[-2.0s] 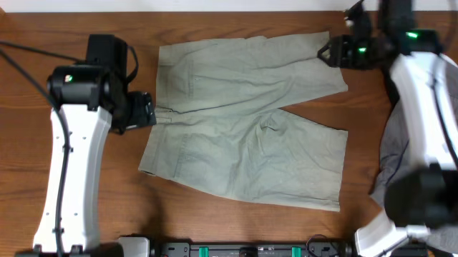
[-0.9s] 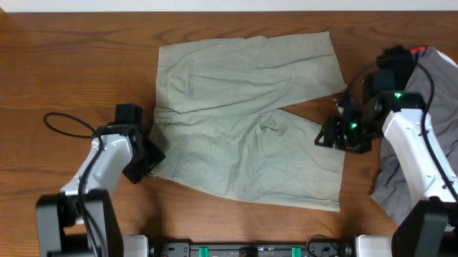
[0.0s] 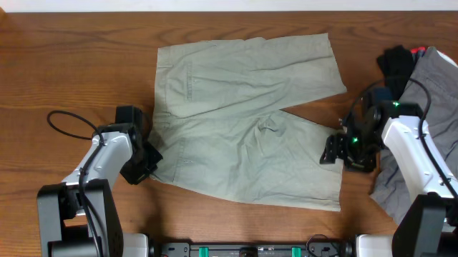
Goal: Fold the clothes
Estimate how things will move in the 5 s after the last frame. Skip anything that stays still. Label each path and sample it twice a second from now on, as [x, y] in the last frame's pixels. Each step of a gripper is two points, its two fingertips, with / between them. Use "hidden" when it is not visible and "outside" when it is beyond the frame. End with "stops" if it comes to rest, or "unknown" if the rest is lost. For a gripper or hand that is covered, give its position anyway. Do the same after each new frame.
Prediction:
khaki green shorts: [245, 122] [245, 122] [245, 122] [245, 122] [245, 122] [243, 117] [241, 112] [236, 116] [232, 127] [240, 124] [242, 120]
robot's left gripper: [149, 173]/[150, 172] [149, 173]/[150, 172] [149, 173]/[150, 172] [149, 172]/[150, 171] [149, 171]/[150, 171] [149, 171]/[150, 171] [148, 172]/[149, 171] [141, 165]/[142, 164] [134, 184]/[135, 184] [131, 164]/[132, 164] [131, 140]/[132, 139]
robot's right gripper: [321, 162]/[344, 169] [314, 197]/[332, 207] [315, 199]/[328, 209] [320, 196]/[340, 210] [322, 207]/[340, 222] [327, 209]/[332, 214] [335, 182]/[335, 182] [347, 151]/[347, 151] [363, 149]/[363, 149] [352, 91]/[352, 91] [321, 62]/[321, 62]

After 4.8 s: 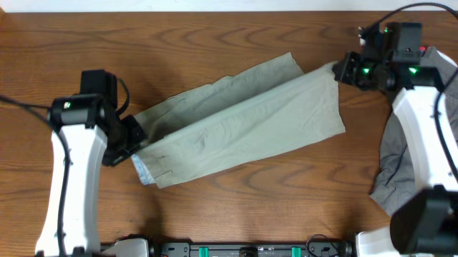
robot's left gripper: [134, 148]/[134, 148] [129, 125]/[130, 125] [145, 123]/[146, 122] [133, 120]/[140, 117] [108, 133]/[130, 124] [181, 124]/[181, 124] [177, 151]/[178, 151] [170, 142]/[171, 141] [210, 102]/[211, 102] [200, 110]/[200, 110] [171, 116]/[172, 116]
robot's right gripper: [332, 65]/[332, 65] [315, 73]/[315, 73] [325, 74]/[325, 74] [324, 73]/[325, 73] [334, 81]/[342, 85] [283, 104]/[283, 104] [301, 142]/[301, 142] [320, 129]/[320, 129] [260, 100]/[260, 100] [267, 111]/[267, 111] [319, 112]/[319, 112]

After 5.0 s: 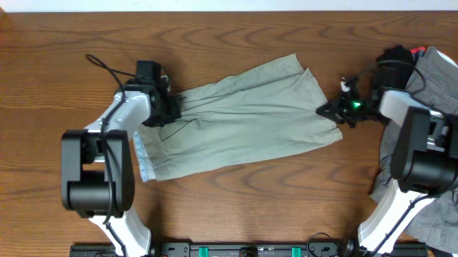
khaki green shorts: [239, 120] [239, 120] [238, 120] [238, 120] [237, 123] [236, 126] [236, 126] [237, 126] [236, 126] [219, 129] [208, 129]
robot's left gripper: [171, 116]/[172, 116] [181, 113]/[189, 112] [199, 156]/[205, 156] [198, 157]/[204, 157] [194, 162]/[200, 162] [146, 136]/[177, 128] [118, 166]/[144, 143] [137, 166]/[157, 148] [156, 157]/[156, 157] [128, 137]/[129, 137] [160, 114]/[161, 114]
robot's right gripper: [319, 112]/[319, 112] [310, 95]/[310, 95] [240, 104]/[240, 104] [278, 80]/[278, 80] [328, 69]/[328, 69] [326, 64]/[331, 67] [305, 104]/[322, 106] [308, 105]/[325, 106] [309, 105]/[325, 107] [309, 108]/[325, 110] [309, 111]/[325, 113]

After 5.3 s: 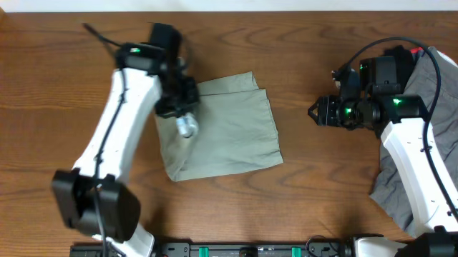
khaki green shorts: [217, 128] [229, 129] [236, 130] [236, 130] [237, 129] [239, 126] [239, 125] [240, 124] [240, 124] [241, 130] [238, 133]
robot's left gripper: [193, 110]/[193, 110] [229, 113]/[230, 112] [231, 116]/[232, 115] [230, 117]/[231, 117] [237, 102]/[238, 102] [251, 116]/[252, 116] [246, 118]/[267, 116] [186, 101]/[208, 97] [192, 146]/[207, 144] [192, 159]/[204, 158] [197, 113]/[206, 112]
robot's right gripper: [309, 112]/[325, 113] [310, 112]/[325, 114] [297, 111]/[297, 111] [285, 125]/[285, 125] [286, 126]/[286, 126] [285, 127]/[287, 127] [315, 125]/[318, 126] [303, 112]/[305, 112] [260, 144]/[260, 144] [300, 159]/[300, 159] [265, 102]/[265, 102]

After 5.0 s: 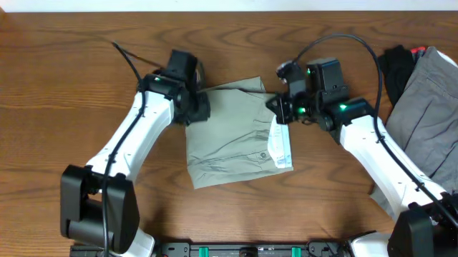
khaki green shorts: [238, 133] [235, 135] [232, 136] [229, 137] [233, 136] [238, 135] [245, 133] [195, 95] [130, 98] [132, 99] [134, 99]
robot's left gripper: [197, 113]/[206, 112] [203, 117]/[207, 116] [181, 135]/[194, 135] [146, 134]/[180, 126] [169, 160]/[196, 145] [184, 153]/[203, 140] [209, 145]/[210, 145] [158, 97]/[159, 97] [113, 134]/[113, 133] [108, 143]/[108, 142] [134, 138]/[134, 138]
robot's right gripper: [265, 102]/[265, 102] [251, 106]/[251, 106] [302, 112]/[302, 112] [308, 110]/[317, 111] [308, 116]/[317, 117] [308, 116]/[317, 117] [308, 116]/[317, 117] [309, 116]/[316, 117] [309, 118]/[316, 119] stops

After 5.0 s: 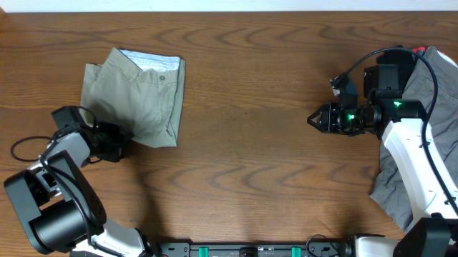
robot's left gripper: [134, 138]/[134, 138] [130, 160]/[136, 137] [119, 141]/[147, 134] [118, 167]/[158, 166] [114, 161]/[155, 159] [114, 160]/[154, 157] [114, 160]/[154, 157] [114, 160]/[154, 157] [114, 160]/[154, 157] [114, 160]/[155, 157] [130, 151]/[172, 161]
robot's right gripper: [309, 120]/[316, 121] [307, 120]/[317, 121] [312, 111]/[324, 110] [328, 132]/[369, 114] [330, 133]/[372, 115] [325, 148]/[365, 131] [335, 164]/[380, 147] [319, 167]/[357, 155] [314, 164]/[350, 153] stops

